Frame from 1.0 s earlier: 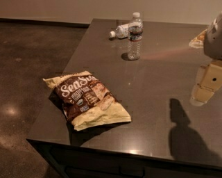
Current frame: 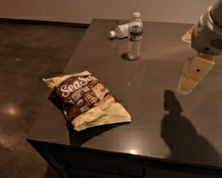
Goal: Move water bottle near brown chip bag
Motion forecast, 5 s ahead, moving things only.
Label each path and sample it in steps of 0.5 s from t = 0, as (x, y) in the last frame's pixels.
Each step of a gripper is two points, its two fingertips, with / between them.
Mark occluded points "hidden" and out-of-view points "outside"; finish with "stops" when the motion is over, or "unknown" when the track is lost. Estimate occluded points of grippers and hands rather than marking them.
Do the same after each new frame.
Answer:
clear water bottle with dark label: (135, 37) (135, 37) (135, 37) (135, 37) (135, 37) (135, 37) (135, 37) (135, 37) (135, 37) (132, 37) (127, 37)
robot gripper: (181, 92)/(183, 39) (170, 77)/(182, 32) (162, 63)/(182, 25) (154, 53)/(176, 22) (145, 46)/(167, 19) (136, 41)/(158, 18) (129, 39)/(150, 17) (126, 38)/(143, 19) (128, 35)/(134, 25) (125, 35)/(129, 29) (120, 38)/(124, 31)

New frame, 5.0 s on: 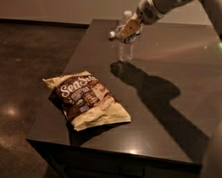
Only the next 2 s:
clear water bottle with dark label: (127, 37) (118, 48) (114, 57) (112, 58) (112, 58)
robot gripper: (120, 38)/(124, 31) (112, 49)/(116, 41) (109, 57)/(112, 49) (106, 61)/(111, 48) (105, 65)/(112, 44)

